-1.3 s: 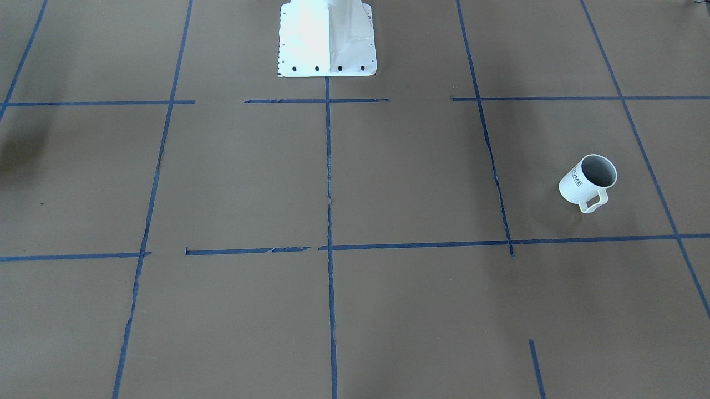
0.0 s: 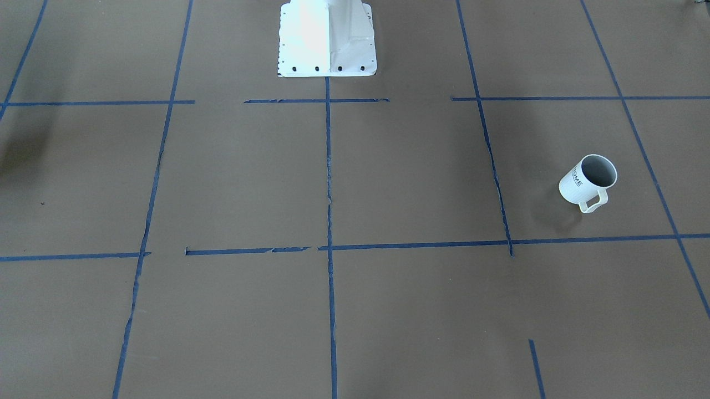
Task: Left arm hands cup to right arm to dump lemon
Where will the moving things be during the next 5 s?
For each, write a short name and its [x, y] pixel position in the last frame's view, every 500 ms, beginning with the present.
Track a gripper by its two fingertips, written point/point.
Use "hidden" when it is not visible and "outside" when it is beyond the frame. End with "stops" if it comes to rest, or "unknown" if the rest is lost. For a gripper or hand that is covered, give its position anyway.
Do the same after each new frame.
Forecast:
white mug: [588, 182] [588, 182] [588, 182] [588, 182] [588, 182] [587, 180] [585, 178] [584, 176] [524, 169] [440, 160] [412, 160]
robot's left gripper: outside outside [697, 160]/[656, 158] [653, 172]/[616, 172] [632, 173]/[603, 173] [610, 173]/[592, 173] [613, 175]/[611, 175] [617, 170]/[615, 170] [542, 161]/[540, 161] [460, 148]/[458, 149] [414, 141]/[412, 142]
robot's right gripper: outside outside outside outside outside outside outside outside outside [57, 151]/[8, 189] [220, 143]/[181, 178]

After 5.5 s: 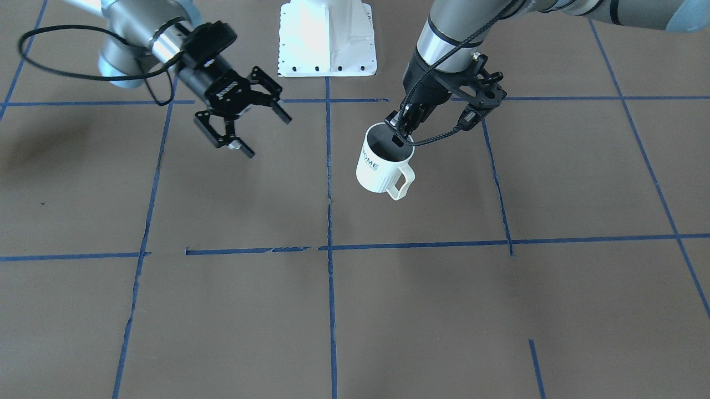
white mug: [385, 160] [372, 152] [358, 145] [345, 137] [343, 127] [341, 120] [338, 113] [336, 106] [319, 117] [297, 136] [213, 145]
robot's left gripper: [384, 147]/[383, 148] [368, 139]/[367, 140] [361, 130]/[360, 131] [358, 119]/[357, 120] [357, 112]/[356, 113] [352, 96]/[350, 97] [350, 84]/[346, 85] [401, 57]/[370, 61] [459, 90]/[419, 92] [512, 112]/[468, 111] [524, 113]/[481, 114]
robot's right gripper: [333, 115]/[300, 143] [349, 111]/[317, 137] [350, 110]/[318, 136] [350, 110]/[318, 135] [350, 110]/[317, 136] [349, 111]/[316, 136] [351, 111]/[320, 135] [353, 111]/[323, 134] [349, 114]/[318, 140] [324, 140]/[287, 163] [252, 198]/[208, 216]

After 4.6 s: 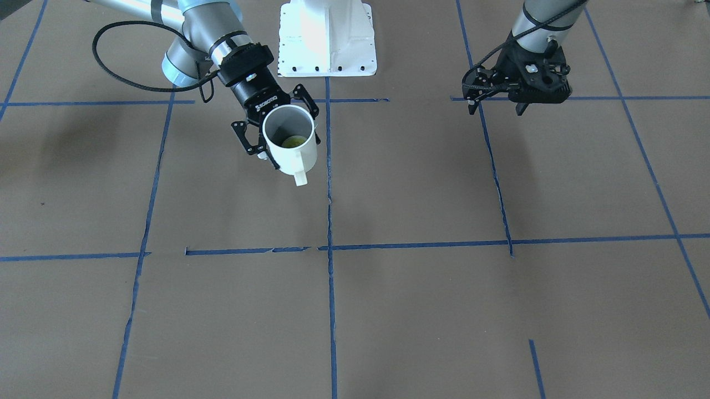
white mug: [291, 141] [186, 146] [81, 151] [25, 154] hidden hidden hidden hidden hidden hidden hidden
robot's left gripper: [519, 114]/[475, 113] [522, 112]/[479, 114] [509, 111]/[468, 115] [501, 113]/[460, 117] [497, 115]/[456, 119] stops
robot's right gripper: [309, 155]/[270, 176] [223, 207]/[176, 225] [111, 186]/[60, 200] [26, 144]/outside outside outside outside outside outside outside outside

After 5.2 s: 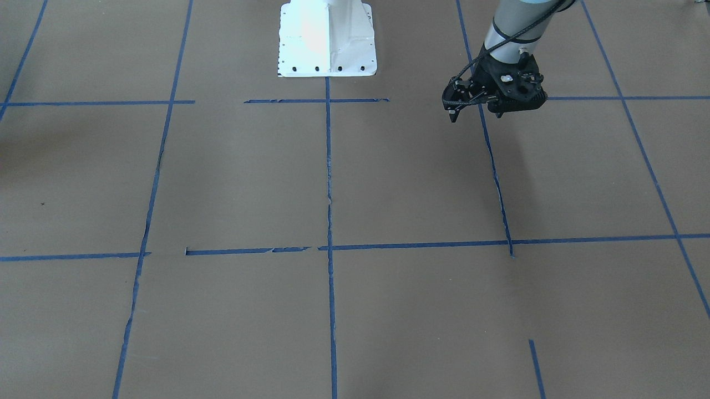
white mug: hidden hidden hidden hidden hidden hidden hidden [19, 172] [161, 212] [263, 215] [326, 196]
robot's left gripper: [495, 116]/[454, 120] [495, 116]/[454, 120] [495, 116]/[454, 120] [495, 116]/[454, 120] [495, 116]/[454, 120] [493, 117]/[452, 121] [478, 118]/[435, 117] [458, 122]/[414, 116] [451, 135]/[407, 128] [438, 129]/[395, 129] [414, 136]/[383, 141]
robot's right gripper: outside outside outside outside outside outside outside [1, 159]/outside [190, 216]/[147, 242] [297, 233]/[258, 252] [347, 206]/[310, 222]

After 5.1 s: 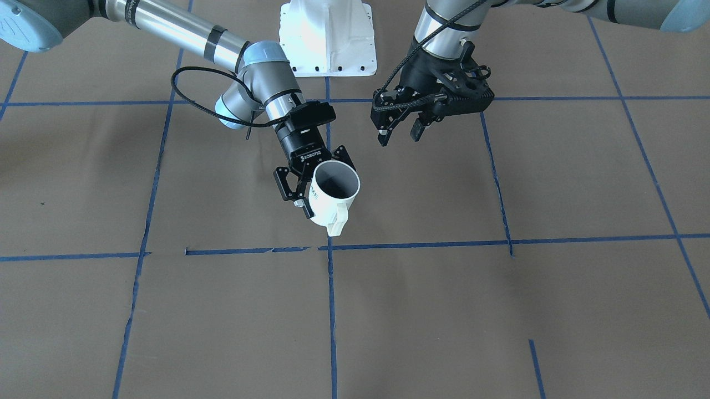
white mug: [333, 194] [344, 182] [352, 174] [354, 173] [355, 173] [356, 172] [357, 174] [373, 195] [410, 211] [455, 223] [503, 188]
robot's left gripper: [413, 139]/[382, 143] [405, 160]/[376, 165] [402, 165]/[373, 171] [397, 164]/[370, 169] [391, 161]/[364, 165] [377, 162]/[371, 163] [376, 163]/[374, 163] [390, 180]/[389, 180] [425, 206]/[422, 207] [476, 212]/[474, 212] [523, 179]/[521, 179]
robot's right gripper: [349, 204]/[312, 219] [364, 187]/[329, 203] [370, 181]/[336, 197] [372, 180]/[337, 196] [372, 180]/[338, 196] [374, 179]/[339, 195] [374, 177]/[336, 195] [373, 178]/[335, 195] [372, 174]/[335, 192] [371, 162]/[332, 182] [355, 194]/[311, 213]

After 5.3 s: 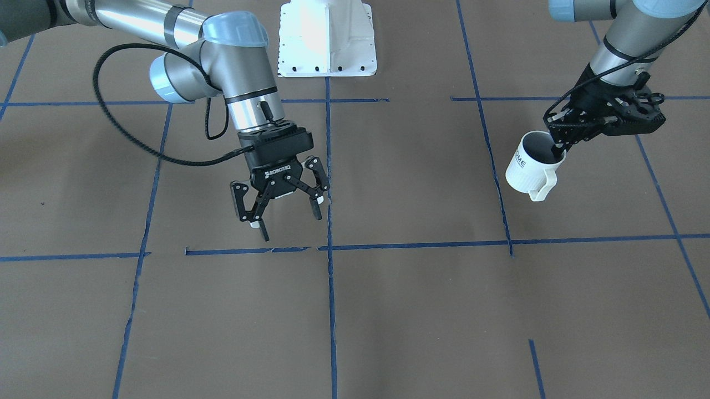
white mug: [535, 164] [550, 164] [564, 163] [576, 165] [586, 168] [595, 170] stops
robot's left gripper: [556, 156]/[554, 156] [585, 145]/[583, 146] [588, 155]/[586, 156] [604, 160]/[602, 160] [639, 163]/[623, 163] outside/[690, 139] outside outside stops
robot's right gripper: [318, 220]/[270, 239] [236, 244]/[181, 263] [145, 244]/[83, 271] [92, 239]/[30, 271] [56, 237]/outside outside outside outside outside stops

